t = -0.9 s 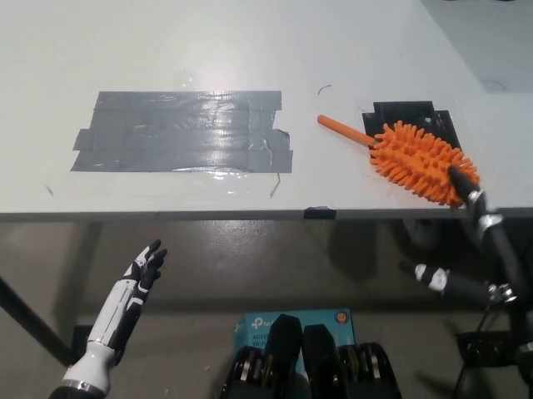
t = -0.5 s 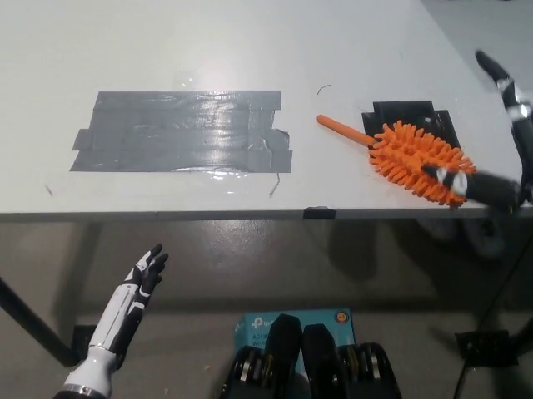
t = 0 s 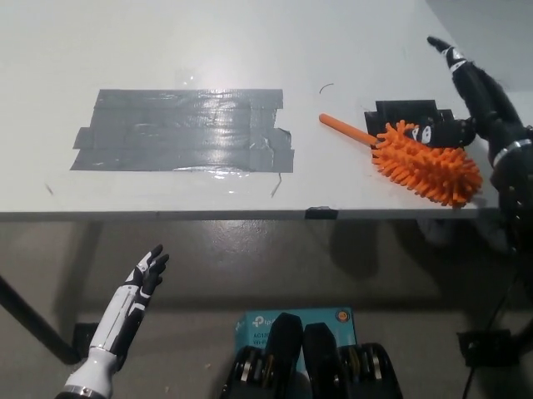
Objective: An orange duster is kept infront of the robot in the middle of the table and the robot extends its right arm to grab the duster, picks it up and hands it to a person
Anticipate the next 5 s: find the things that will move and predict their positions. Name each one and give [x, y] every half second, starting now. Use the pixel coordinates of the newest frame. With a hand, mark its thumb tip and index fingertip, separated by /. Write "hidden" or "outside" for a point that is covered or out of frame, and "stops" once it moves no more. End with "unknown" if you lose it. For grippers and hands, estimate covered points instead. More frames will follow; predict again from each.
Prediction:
orange duster: [411, 158] [411, 158] [411, 158] [410, 145] [409, 139] [418, 150] [390, 158] [349, 169] [324, 167] [330, 148] [337, 128]
left robot hand: [164, 265]/[162, 245] [164, 264]/[162, 244] [164, 261]/[162, 241] [165, 256]/[163, 236] [167, 253]/[165, 232] [168, 253]/[166, 233] [170, 255]/[166, 233] [171, 258]/[166, 236] [172, 259]/[166, 235] [173, 254]/[166, 231] [167, 255]/[168, 225]
right robot hand: [405, 133]/[428, 38] [397, 171]/[413, 91] [395, 187]/[412, 115] [407, 166]/[423, 114] [409, 158]/[425, 115] [408, 155]/[429, 124] [384, 154]/[409, 140] [345, 159]/[369, 151] [322, 156]/[342, 150] [331, 135]/[345, 131] [340, 114]/[343, 110]

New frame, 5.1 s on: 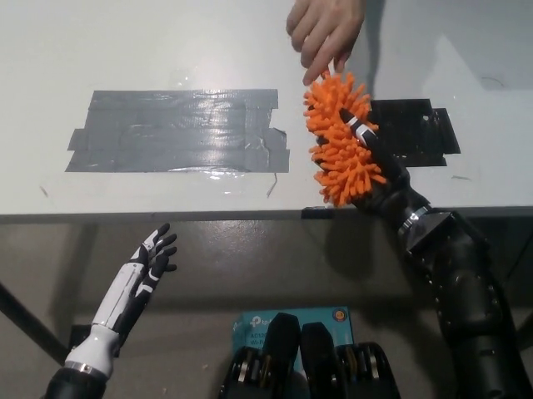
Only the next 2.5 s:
orange duster: [338, 125] [327, 104] hidden hidden hidden hidden
left robot hand: [166, 255]/[168, 224] [167, 255]/[168, 223] [169, 255]/[170, 223] [169, 257]/[172, 225] [166, 257]/[171, 229] [170, 259]/[170, 239]
right robot hand: [341, 111]/[341, 106] [338, 106]/[327, 90] [350, 113]/[323, 84] [390, 173]/[363, 110] [395, 279]/[411, 193] [392, 321]/[414, 235]
human hand: [339, 70]/[306, 82] [326, 51]/[304, 60] outside outside outside outside

